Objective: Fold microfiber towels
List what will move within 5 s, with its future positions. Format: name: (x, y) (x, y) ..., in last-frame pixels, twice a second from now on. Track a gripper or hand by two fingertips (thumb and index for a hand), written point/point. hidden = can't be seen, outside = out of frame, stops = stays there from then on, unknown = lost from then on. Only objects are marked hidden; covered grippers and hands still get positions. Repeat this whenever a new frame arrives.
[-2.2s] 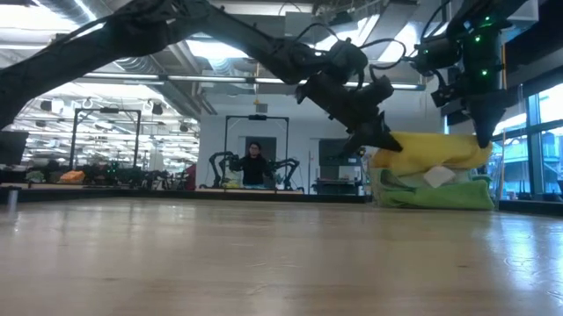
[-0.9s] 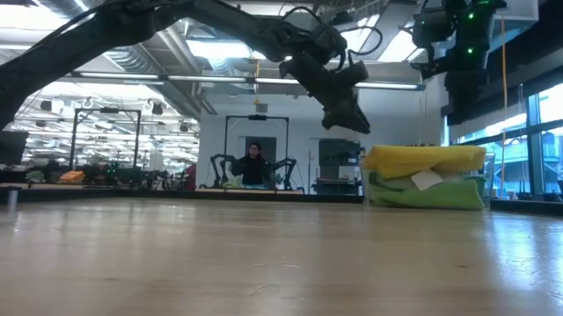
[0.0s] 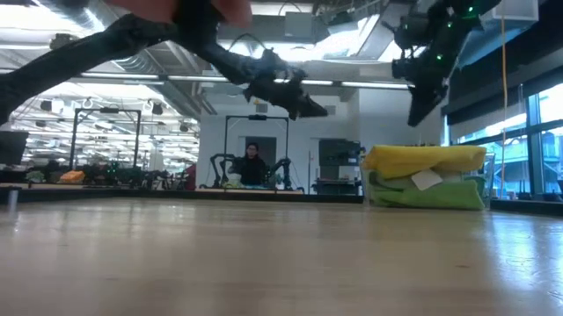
human hand: (227, 7)/(245, 19) (230, 2)/(249, 2) (189, 3)/(204, 8) (166, 4)/(180, 11) (171, 2)/(185, 8) (174, 2)/(188, 7) outside outside outside outside outside
robot's left gripper: (328, 114)/(328, 116) (315, 84)/(316, 87) (284, 79)/(286, 81) (280, 80)/(282, 82) (282, 79)/(283, 81) (284, 77)/(285, 78) (292, 74)/(293, 73) (289, 93)/(289, 92) (290, 105)/(290, 104) (296, 108)/(296, 107) (296, 107)/(297, 106)
robot's right gripper: (407, 123)/(410, 124) (393, 135)/(396, 132) (392, 151)/(397, 158) (432, 131)/(447, 138) (438, 146)/(465, 159) (405, 117)/(421, 132) (420, 136)/(424, 137) (432, 155)/(434, 148) (426, 135)/(425, 131) (424, 154)/(423, 142) (419, 162)/(419, 148)

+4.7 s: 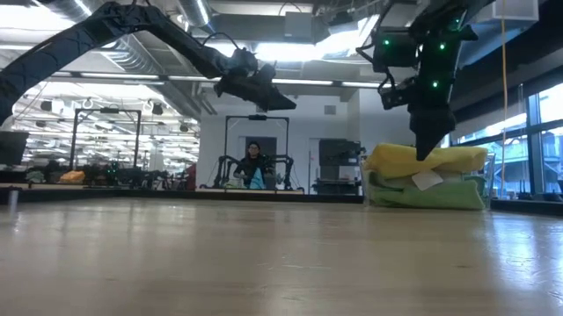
yellow microfiber towel: (424, 161) (423, 160) (422, 160) (419, 160) (416, 161) (413, 162) (419, 162) (418, 162) (418, 162) (410, 165) (403, 166)
green microfiber towel: (427, 195) (427, 195) (427, 195) (427, 195) (427, 195) (427, 195) (427, 195) (427, 195) (427, 195) (420, 195) (414, 195)
clear plastic bin: (427, 183) (427, 183) (427, 183) (427, 183) (427, 183) (427, 183) (427, 183) (427, 183) (427, 183) (421, 182) (414, 182)
robot's left gripper: (296, 106)/(296, 105) (296, 109)/(296, 108) (292, 113)/(293, 113) (292, 114)/(292, 113) (292, 115)/(292, 114) (291, 115)/(292, 115) (291, 117)/(291, 116) (291, 117)/(291, 116) (291, 117)/(291, 117) (292, 117)/(292, 116) (296, 118)/(296, 117)
robot's right gripper: (419, 159)/(418, 147) (415, 160)/(416, 146) (404, 160)/(405, 152) (401, 156)/(401, 155) (402, 176)/(403, 176) (394, 170)/(395, 167) (411, 152)/(414, 149) (408, 128)/(413, 126) (416, 144)/(422, 146) (430, 172)/(437, 170) (415, 178)/(422, 176)

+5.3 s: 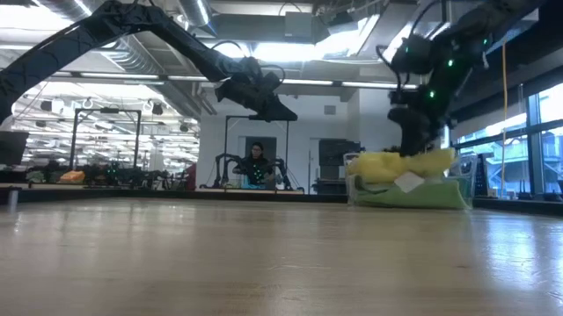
robot's left gripper: (297, 118)/(297, 117) (288, 99)/(287, 98) (261, 76)/(261, 75) (219, 65)/(219, 64) (202, 89)/(202, 89) (190, 106)/(190, 105) (185, 122)/(185, 121) (184, 124)/(184, 123) (185, 122)/(185, 121) (187, 115)/(187, 115) (187, 115)/(187, 115)
robot's right gripper: (400, 159)/(408, 158) (399, 122)/(407, 124) (405, 107)/(409, 113) (414, 108)/(416, 113) (415, 116)/(417, 122) (418, 107)/(415, 115) (425, 118)/(420, 127) stops

